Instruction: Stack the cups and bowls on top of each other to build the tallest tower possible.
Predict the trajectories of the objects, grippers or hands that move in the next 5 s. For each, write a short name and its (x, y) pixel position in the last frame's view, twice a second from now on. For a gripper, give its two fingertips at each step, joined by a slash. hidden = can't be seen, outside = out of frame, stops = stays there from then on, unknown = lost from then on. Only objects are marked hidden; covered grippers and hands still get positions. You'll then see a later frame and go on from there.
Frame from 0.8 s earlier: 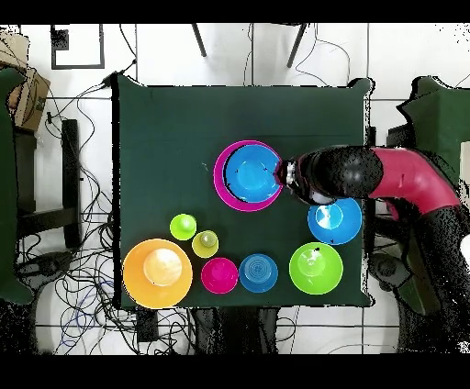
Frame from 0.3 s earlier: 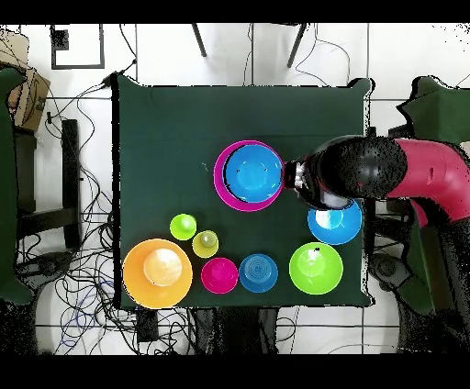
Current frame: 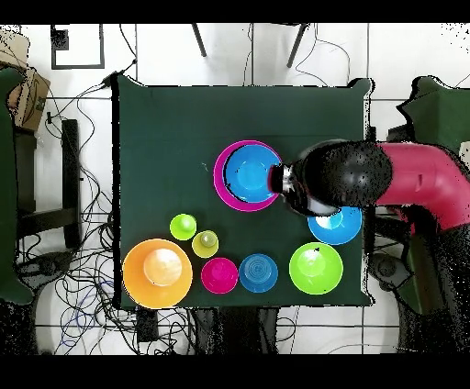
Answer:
gripper: (281, 180)/(299, 181) (258, 172)/(276, 172) (261, 173)/(279, 173) (247, 190)/(265, 190) (220, 200)/(238, 201) (210, 195)/(227, 196) (214, 201)/(230, 203) (209, 206)/(225, 208) (190, 210)/(206, 213) (198, 210)/(213, 213) (211, 211)/(226, 215)

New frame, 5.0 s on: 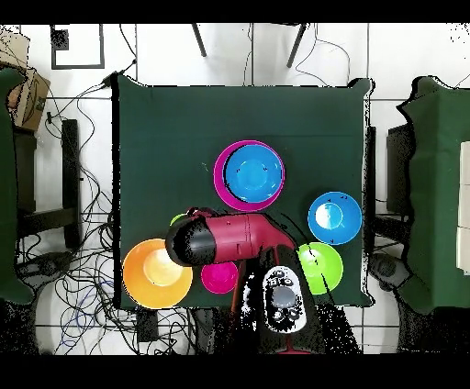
small green cup: (183, 227) (183, 227) hidden hidden (183, 227) (183, 227) (183, 227) (183, 227) (183, 227) (183, 235) (184, 242)
gripper: (211, 212)/(226, 215) (203, 215)/(218, 218) (189, 210)/(204, 214) (183, 210)/(198, 214) (184, 214)/(198, 218) (171, 216)/(185, 221) (158, 217)/(172, 222) (166, 216)/(179, 220) (170, 224)/(183, 228) (169, 237)/(182, 241) (171, 241)/(183, 245)

